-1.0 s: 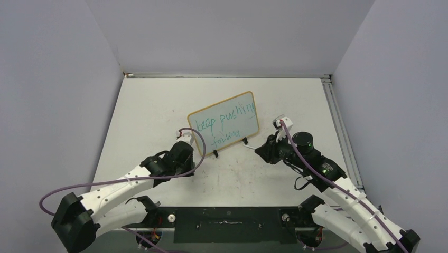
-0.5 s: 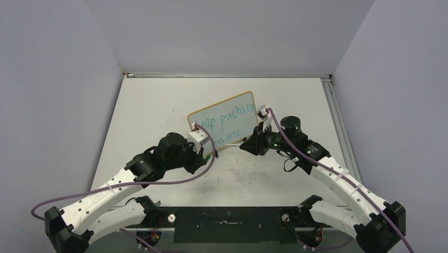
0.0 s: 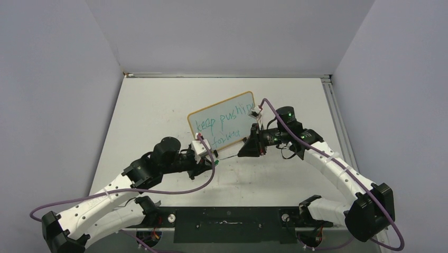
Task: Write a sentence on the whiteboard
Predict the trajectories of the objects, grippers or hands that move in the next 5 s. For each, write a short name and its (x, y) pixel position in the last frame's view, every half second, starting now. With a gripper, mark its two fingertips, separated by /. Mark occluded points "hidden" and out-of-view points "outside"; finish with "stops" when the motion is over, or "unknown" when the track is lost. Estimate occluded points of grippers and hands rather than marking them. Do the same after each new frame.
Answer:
white marker pen: (234, 156) (237, 158) (236, 159) (236, 161) (236, 162) (236, 163) (235, 164) (232, 168) (229, 169) (227, 168) (226, 160)
green marker cap: (216, 162) (217, 166) (217, 167) (217, 168) (217, 169) (218, 169) (218, 171) (218, 174) (215, 175) (212, 173) (209, 162)
robot's left gripper: (212, 164)/(213, 166) (215, 168)/(215, 170) (215, 169)/(216, 171) (215, 169)/(216, 171) (215, 170)/(216, 172) (215, 170)/(216, 172) (216, 171)/(216, 173) (216, 174)/(216, 176) (213, 176)/(214, 178) (209, 161)/(213, 172) (204, 141)/(215, 153)
robot's right gripper: (238, 154)/(239, 152) (240, 156)/(241, 154) (241, 158)/(241, 156) (239, 160)/(240, 158) (239, 161)/(240, 159) (240, 161)/(240, 159) (239, 162)/(239, 160) (234, 166)/(234, 164) (230, 169)/(231, 168) (228, 168)/(229, 166) (227, 160)/(228, 159)

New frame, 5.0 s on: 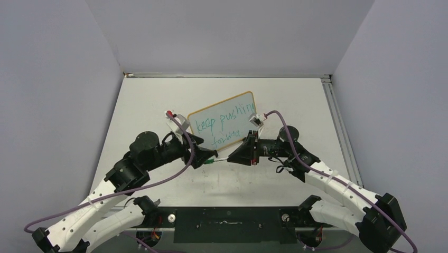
white marker pen: (225, 159) (227, 140) (226, 137) (226, 136) (225, 135) (225, 135) (225, 135) (225, 134) (229, 135) (265, 139) (274, 152)
green marker cap: (209, 161) (209, 138) (208, 134) (208, 133) (207, 132) (207, 133) (207, 133) (207, 133) (213, 132) (257, 135) (270, 147)
robot's left gripper: (203, 140)/(214, 151) (203, 126)/(211, 133) (203, 127)/(208, 131) (204, 127)/(206, 129) (204, 127)/(205, 128) (205, 129)/(206, 130) (205, 129)/(206, 130) (207, 129)/(207, 131) (205, 132)/(211, 137) (165, 121)/(183, 122) (155, 126)/(174, 126)
robot's right gripper: (228, 159)/(228, 157) (228, 141)/(228, 139) (228, 138)/(228, 135) (228, 137)/(228, 134) (227, 137)/(228, 134) (227, 137)/(228, 134) (226, 136)/(226, 134) (226, 136)/(226, 134) (228, 133)/(230, 131) (267, 141)/(270, 141) (274, 150)/(277, 151)

